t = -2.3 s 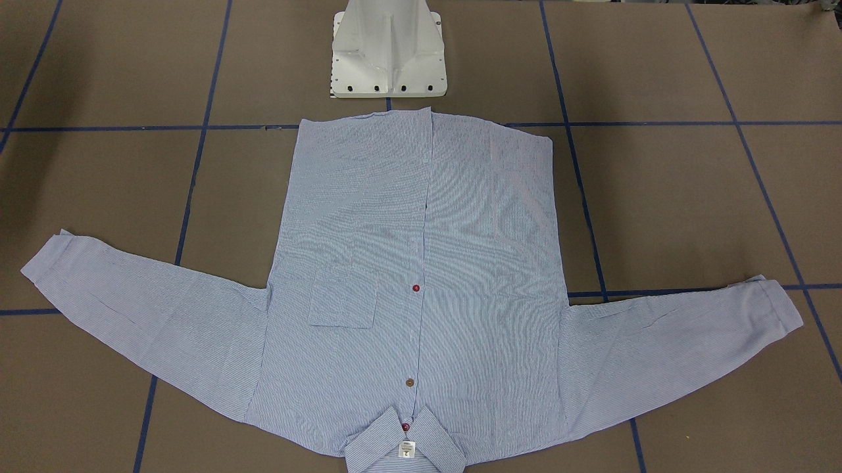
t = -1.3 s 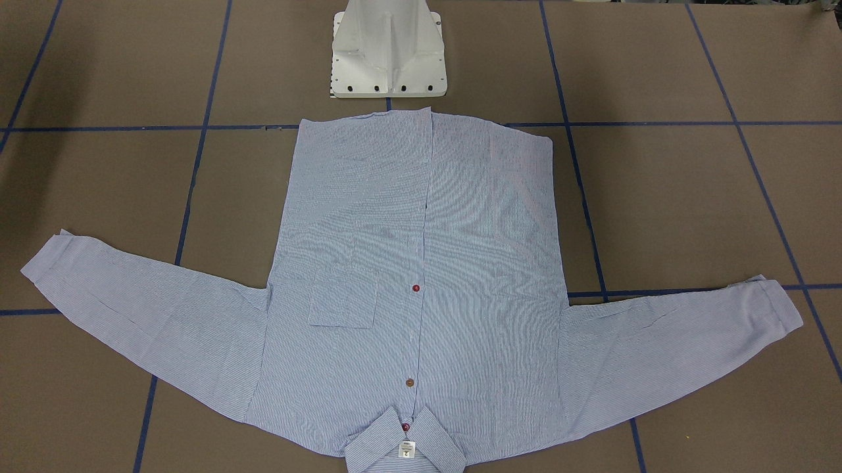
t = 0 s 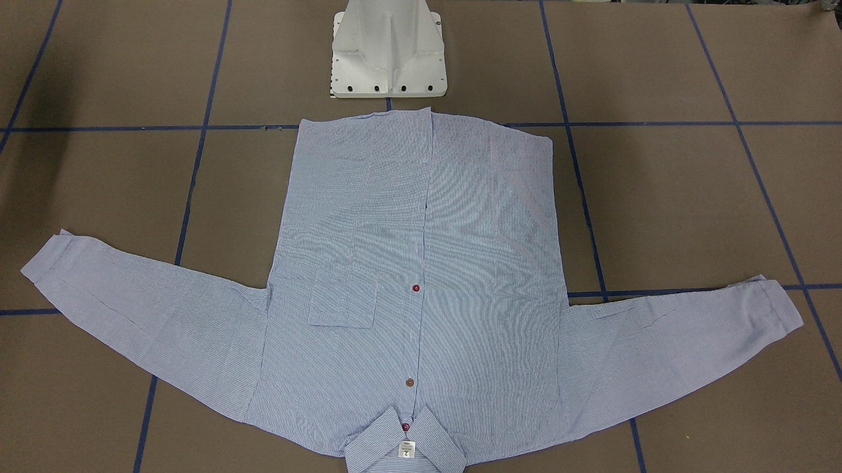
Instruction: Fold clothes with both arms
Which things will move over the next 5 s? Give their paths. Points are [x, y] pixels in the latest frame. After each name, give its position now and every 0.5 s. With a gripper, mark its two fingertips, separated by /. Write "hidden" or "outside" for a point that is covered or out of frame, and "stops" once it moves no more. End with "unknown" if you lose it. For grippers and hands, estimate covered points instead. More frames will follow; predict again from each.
light blue striped shirt: [413, 301] [413, 301] [413, 301] [413, 301] [413, 301] [413, 301] [413, 301] [422, 301] [432, 302] [441, 303] [449, 303]
robot's right gripper: outside [13, 225]/outside [73, 231]/[33, 224] [70, 238]/[38, 233] [68, 241]/[39, 236] [69, 242]/[50, 239] [63, 241]/[63, 241] [83, 245]/[83, 244] [165, 292]/[165, 292] [259, 311]/[259, 311] [372, 319]/[372, 319]

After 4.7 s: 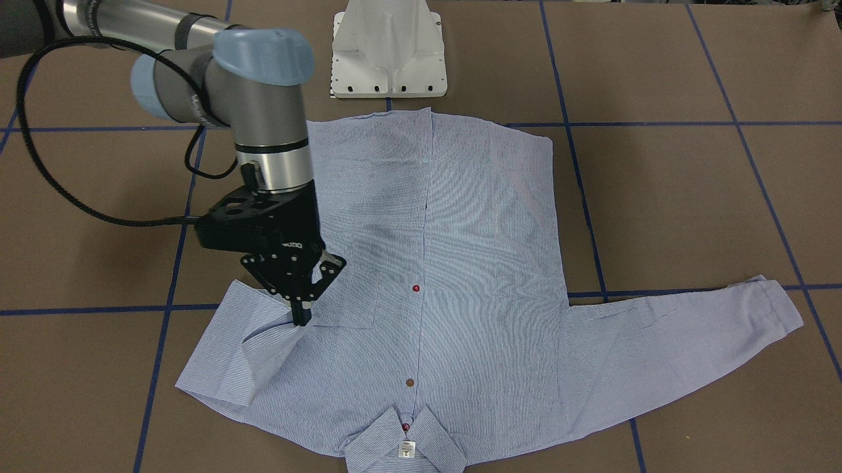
robot's left gripper: outside outside outside outside outside outside outside/[836, 229] [830, 277]/[783, 267] [807, 285]/[768, 277] [795, 285]/[761, 278] [790, 295]/[759, 289]
robot's right gripper: [304, 322]/[303, 322] [407, 315]/[407, 314] [454, 307]/[453, 307] [503, 285]/[475, 273] [450, 277]/[391, 247] [281, 245]/[212, 234] [168, 198]/[97, 197] [162, 196]/[91, 197] stops

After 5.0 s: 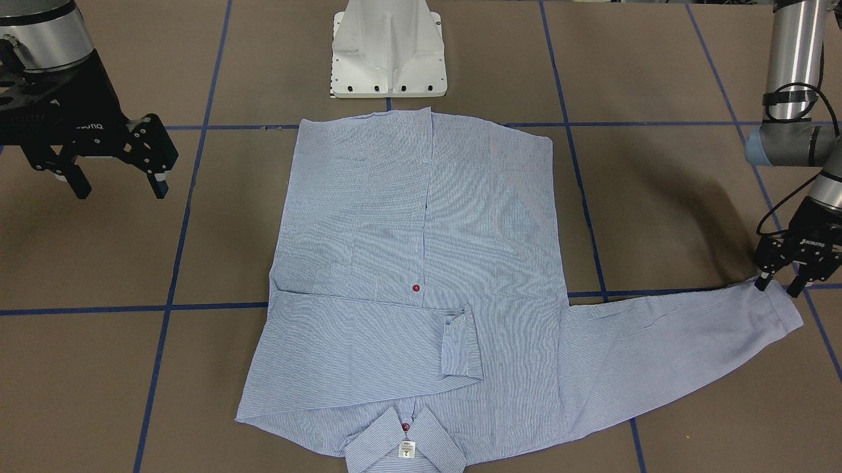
light blue striped shirt: [459, 301] [459, 301] [458, 301] [453, 302] [444, 300] [432, 296] [420, 292] [413, 290] stops
robot's left gripper: [790, 295]/[760, 288] [780, 296]/[764, 293] [757, 292]/[756, 292] [729, 302]/[729, 302] [621, 287]/[620, 286] [465, 268]/[465, 268] [359, 271]/[359, 271] [361, 260]/[331, 256] [454, 223]/[400, 206] [528, 177]/[478, 160] [572, 160]/[529, 148]
robot's right gripper: [162, 195]/[91, 196] [162, 196]/[91, 196] [163, 196]/[91, 196] [163, 195]/[92, 195] [164, 194]/[94, 193] [166, 195]/[96, 194] [169, 194]/[100, 193] [189, 191]/[123, 190] [251, 168]/[192, 164] [307, 120]/[258, 117] [308, 107]/[262, 103]

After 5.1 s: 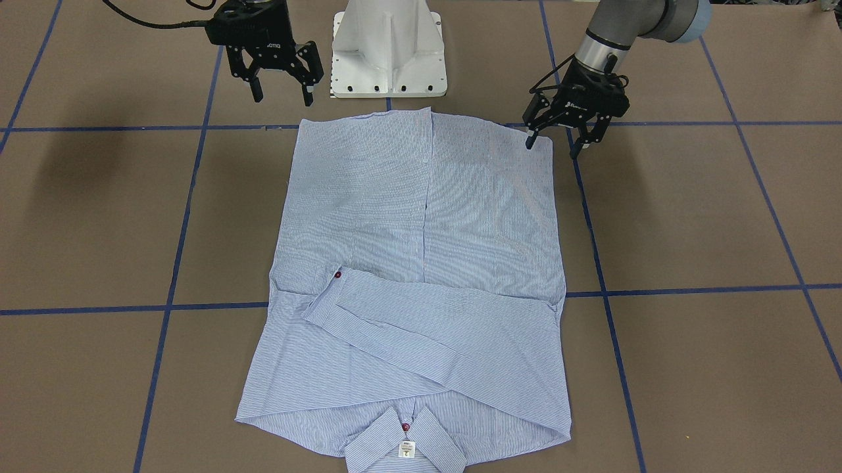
robot's left gripper: [569, 159]/[529, 149] [560, 154]/[524, 149] [563, 154]/[534, 151] [559, 153]/[535, 150] [560, 153]/[539, 151] [557, 150]/[537, 149] [552, 148]/[534, 146] [548, 148]/[538, 147] [543, 146]/[543, 146] stops
robot's right gripper: [308, 106]/[262, 103] [308, 107]/[262, 103] [305, 109]/[259, 105] [305, 108]/[260, 104] [307, 107]/[261, 103] [307, 107]/[262, 103] [306, 107]/[261, 102] [304, 108]/[259, 103] [301, 107]/[257, 101] [308, 108]/[270, 101] [312, 113]/[282, 107]

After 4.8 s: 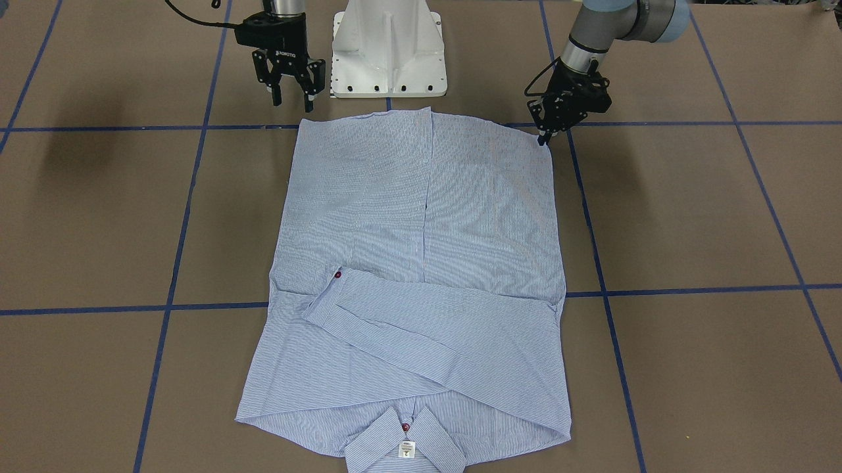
light blue striped shirt: [413, 290] [413, 290] [413, 290] [413, 290] [413, 290] [413, 290] [413, 290] [412, 246] [411, 203] [413, 205] [416, 224]
robot's left gripper: [541, 146]/[541, 146] [542, 146]/[542, 146] [542, 146]/[542, 146] [542, 146]/[542, 146] [543, 146]/[542, 146] [542, 145]/[542, 145] [537, 139]/[536, 139] [507, 82]/[507, 82] outside [510, 48]/[509, 48] [544, 106]/[543, 106]
robot's right gripper: [309, 113]/[280, 107] [318, 118]/[288, 112] [314, 124]/[294, 119] [312, 128]/[293, 123] [313, 131]/[296, 127] [317, 132]/[302, 129] [310, 129]/[310, 129] [299, 100]/[299, 100] [279, 48]/[278, 48] [281, 64]/[280, 64] [264, 110]/[263, 109]

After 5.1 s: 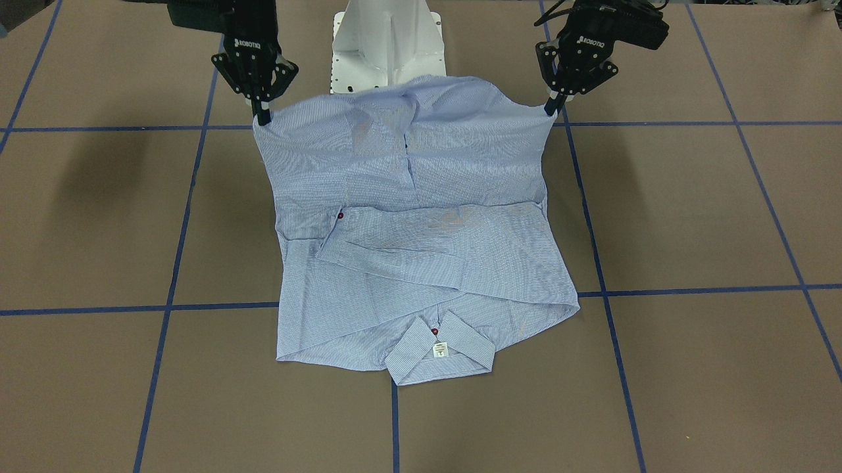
light blue striped shirt: [417, 229] [419, 263] [426, 276] [429, 281] stops
robot's left gripper: [550, 117]/[549, 117] [539, 203]/[538, 203] [578, 259]/[577, 259] [606, 304]/[605, 304] [607, 325]/[602, 324] [626, 298]/[575, 284] [603, 237]/[556, 223] [571, 216]/[531, 202] [565, 216]/[531, 205] [550, 211]/[527, 203] [551, 204]/[550, 204]
robot's right gripper: [265, 128]/[264, 128] [276, 212]/[275, 212] [280, 252]/[279, 251] [299, 308]/[299, 307] [288, 320]/[286, 320] [273, 326]/[235, 320] [273, 322]/[221, 315] [269, 311]/[217, 305] [273, 306]/[222, 300] stops

